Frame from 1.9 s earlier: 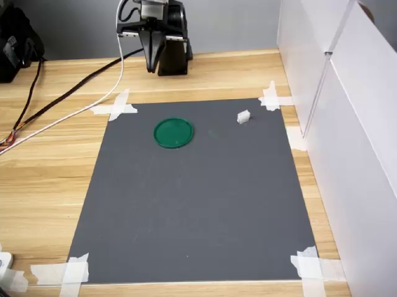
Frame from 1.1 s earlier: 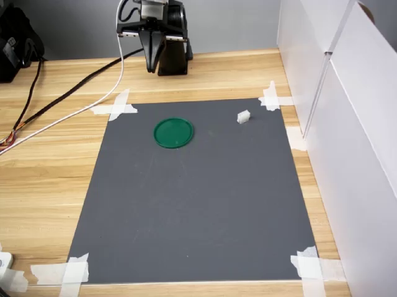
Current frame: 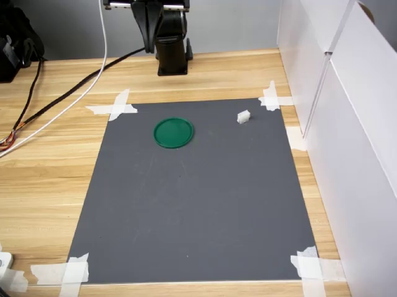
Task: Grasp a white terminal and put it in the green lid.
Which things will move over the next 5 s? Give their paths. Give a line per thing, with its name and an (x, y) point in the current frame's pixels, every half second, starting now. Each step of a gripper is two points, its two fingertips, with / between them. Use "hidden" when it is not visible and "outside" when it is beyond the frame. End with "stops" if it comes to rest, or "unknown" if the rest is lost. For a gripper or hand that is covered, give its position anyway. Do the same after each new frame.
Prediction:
white terminal: (244, 117) (244, 117) (244, 117) (244, 117) (244, 117) (244, 117) (244, 117) hidden (244, 117) (242, 113) (225, 108)
gripper: (149, 53)/(149, 53) (157, 72)/(157, 72) (208, 70)/(208, 70) (247, 70)/(247, 70) (262, 64)/(258, 78) (250, 72)/(251, 93) (238, 87)/(242, 108) (240, 103)/(244, 125) (242, 107)/(245, 127) (244, 114)/(245, 118) (239, 98)/(239, 101)

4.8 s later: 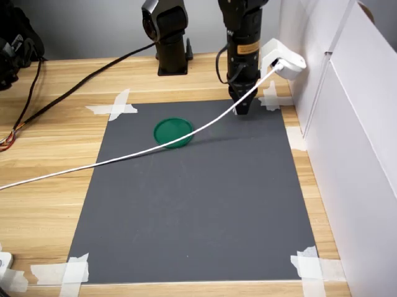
white terminal: (240, 108) (204, 107) (175, 105) (178, 101) (181, 96) (177, 107) (171, 117) (167, 123) stops
gripper: (242, 108)/(242, 112) (212, 104)/(210, 108) (171, 104)/(166, 108) (171, 90)/(167, 92) (187, 92)/(183, 95) (177, 108)/(173, 110) (172, 118)/(168, 120) (171, 121)/(165, 125) (178, 119)/(158, 130) (165, 97)/(160, 98) (142, 31)/(142, 31)

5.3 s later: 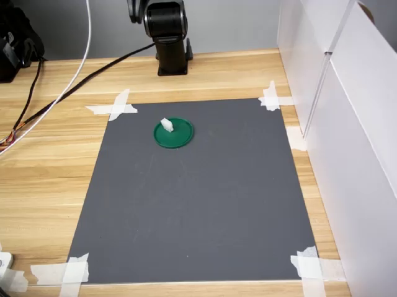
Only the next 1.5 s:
gripper: (136, 23)/(136, 23) (140, 49)/(140, 49) (144, 63)/(144, 63) (143, 60)/(143, 60)

